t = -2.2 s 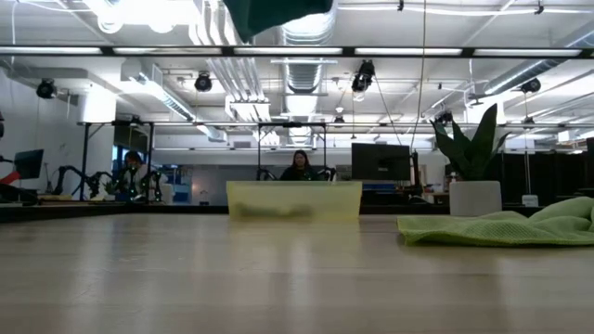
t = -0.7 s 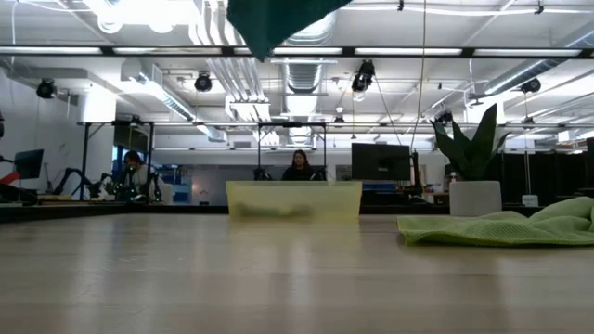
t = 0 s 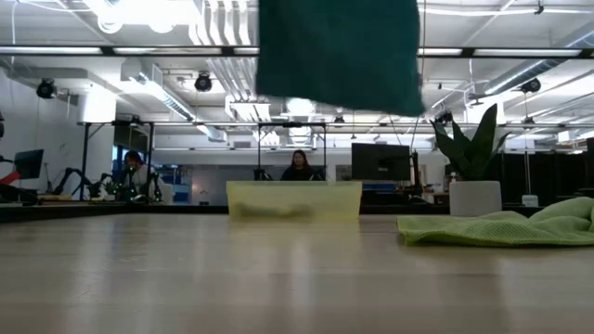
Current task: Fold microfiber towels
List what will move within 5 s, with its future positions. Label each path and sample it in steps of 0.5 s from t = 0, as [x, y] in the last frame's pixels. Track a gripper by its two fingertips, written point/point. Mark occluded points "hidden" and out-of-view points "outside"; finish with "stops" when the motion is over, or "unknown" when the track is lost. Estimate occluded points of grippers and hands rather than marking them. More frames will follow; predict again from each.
teal microfiber towel: [340, 45] [418, 104] [399, 124] [394, 132] [333, 119] [327, 116] [329, 110] [377, 97] [360, 95] [372, 95] [376, 93]
robot's left gripper: outside [231, 24]/[231, 23] outside outside outside outside [305, 13]/[318, 0] [317, 3]/outside [323, 8]/outside [333, 24]/[340, 8] [350, 49]/[359, 42]

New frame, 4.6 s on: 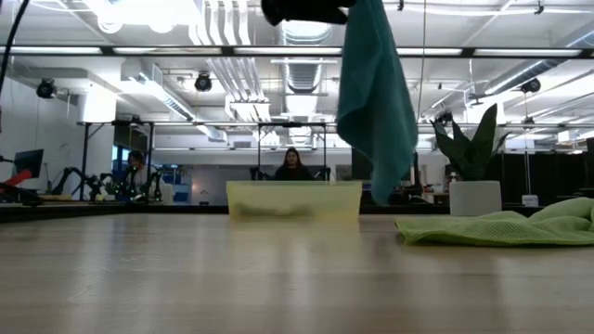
teal microfiber towel: [377, 95] [376, 93] [381, 93] [375, 91] [365, 91] [365, 91] [368, 92] [369, 92] [368, 92] [357, 87] [331, 83]
robot's left gripper: [344, 21]/[351, 8] [347, 49]/[356, 43] [341, 56]/[351, 53] [347, 47]/[358, 42] [353, 57]/[367, 55] [348, 65]/[360, 64] [353, 60]/[361, 59] [358, 61]/[365, 60] [357, 68]/[358, 68] [331, 58]/[331, 58] [240, 9]/[240, 9]

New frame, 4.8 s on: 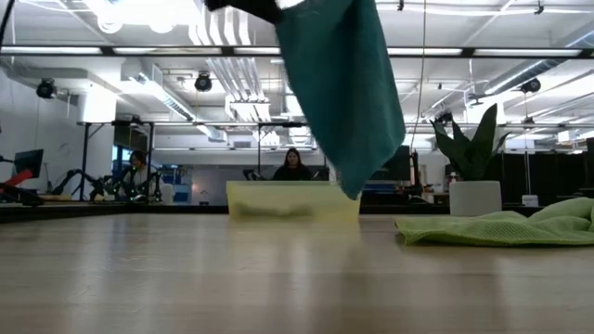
teal microfiber towel: [343, 80] [311, 87] [269, 96] [221, 117] [188, 151] [184, 161] [198, 183] [204, 199] [202, 202] [197, 206] [192, 208]
robot's left gripper: [277, 21]/[277, 21] [199, 4]/[199, 4] outside outside outside outside [70, 110]/[70, 110] [80, 139]/[80, 139] [47, 131]/[47, 131] [9, 173]/[9, 173] outside
robot's right gripper: outside outside outside outside outside [322, 10]/[322, 10] [317, 98]/[317, 98] [328, 131]/[328, 131] [373, 136]/[373, 136] [373, 162]/[373, 163] [364, 163]/[364, 163]

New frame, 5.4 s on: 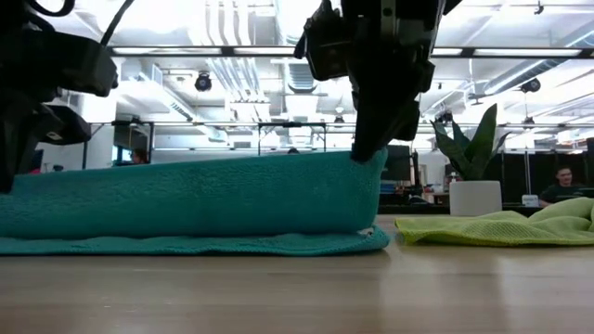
teal microfiber towel: [187, 208] [187, 206] [186, 204] [183, 211] [172, 229] [181, 234] stops
robot's left gripper: outside outside outside outside outside outside outside [132, 81]/[121, 53] [152, 80]/[146, 56] [177, 80]/[183, 53] [187, 71]/[195, 42]
robot's right gripper: [362, 161]/[362, 161] [363, 159]/[363, 160] [364, 162]/[364, 162] [357, 158]/[357, 158] [355, 148]/[356, 159] [348, 147]/[352, 166] [331, 156]/[340, 169] [310, 152]/[325, 171] [326, 190]/[336, 206] [338, 210]/[343, 232] [348, 222]/[352, 240]

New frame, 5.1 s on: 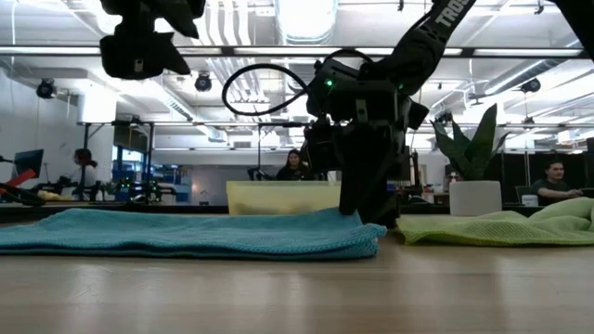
teal microfiber towel: [183, 234] [183, 234] [183, 234] [183, 234] [183, 234] [186, 233] [193, 230] [196, 225] [180, 212] [156, 201] [88, 199]
robot's left gripper: [185, 71]/[193, 42] [181, 68]/[189, 37] [183, 63]/[190, 31] [182, 63]/[190, 30] [182, 63]/[190, 30] [180, 62]/[187, 29] [183, 68]/[189, 37] [185, 68]/[191, 37] [175, 46]/[176, 17] [146, 54]/[141, 29] [144, 11]/outside
robot's right gripper: [348, 226]/[352, 243] [339, 224]/[347, 245] [330, 230]/[339, 247] [331, 237]/[337, 247] [343, 239]/[349, 254] [345, 242]/[349, 252] [343, 224]/[344, 224] [292, 167]/[292, 167] [224, 130]/[224, 130] [171, 121]/[171, 121] [97, 98]/[97, 98]

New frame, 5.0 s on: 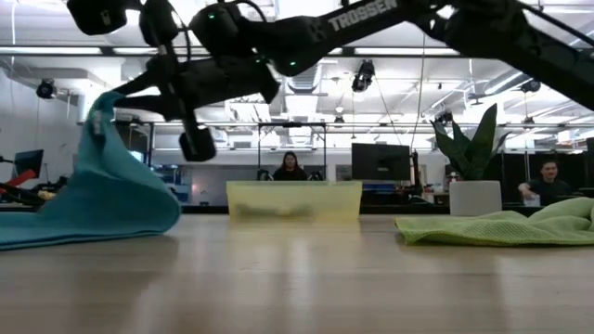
teal microfiber towel: [88, 199] [74, 193] [50, 179] [37, 179] [24, 188] [19, 198] [20, 208] [23, 216] [23, 220] [29, 223] [37, 226]
robot's left gripper: [144, 11]/outside [146, 10]/outside [144, 8]/outside [136, 5]/outside [132, 5]/outside [133, 9]/outside [125, 16]/outside [118, 22]/outside [118, 14]/outside outside outside
robot's right gripper: [97, 98]/[97, 98] [71, 91]/[71, 91] [31, 55]/[31, 55] [5, 72]/[5, 72] outside outside outside outside outside/[4, 76] outside/[17, 171] outside/[48, 250]

